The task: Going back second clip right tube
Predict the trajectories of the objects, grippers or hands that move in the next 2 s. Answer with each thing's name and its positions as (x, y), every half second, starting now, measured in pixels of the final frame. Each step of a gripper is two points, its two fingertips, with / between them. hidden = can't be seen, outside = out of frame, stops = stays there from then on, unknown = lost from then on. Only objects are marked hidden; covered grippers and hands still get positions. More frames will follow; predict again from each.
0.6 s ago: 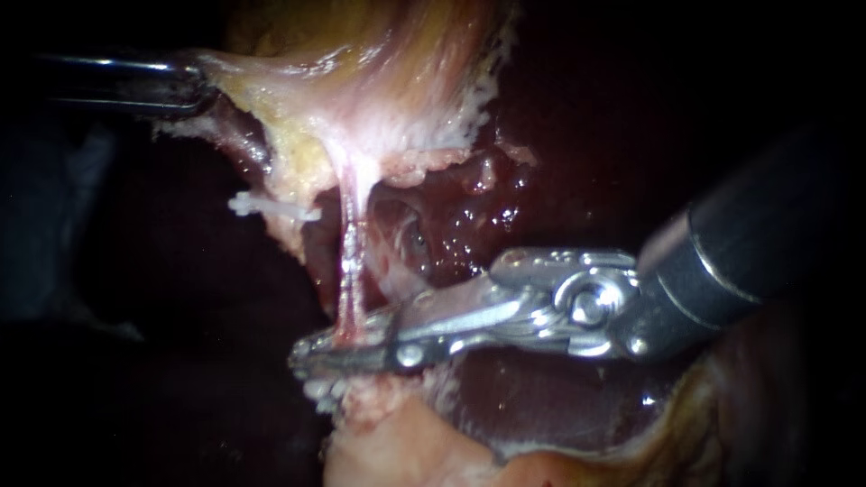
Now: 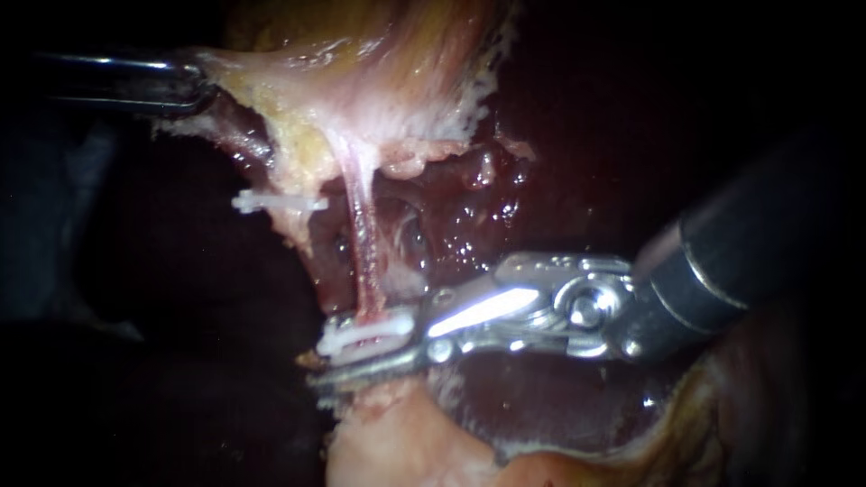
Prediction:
white surgical clip: (368, 346) (367, 329) (370, 328) (380, 328) (391, 329)
yellowish gallbladder: (359, 68) (359, 66) (362, 67) (379, 70) (395, 73)
left gripper: (241, 73)/(235, 106) (241, 73)/(235, 106) (246, 75)/(240, 107) (274, 90)/(269, 121) (306, 108)/(300, 139)
right gripper: (329, 326)/(309, 383) (403, 261)/(392, 340) (496, 246)/(492, 334) (514, 240)/(513, 329) (514, 239)/(513, 329)

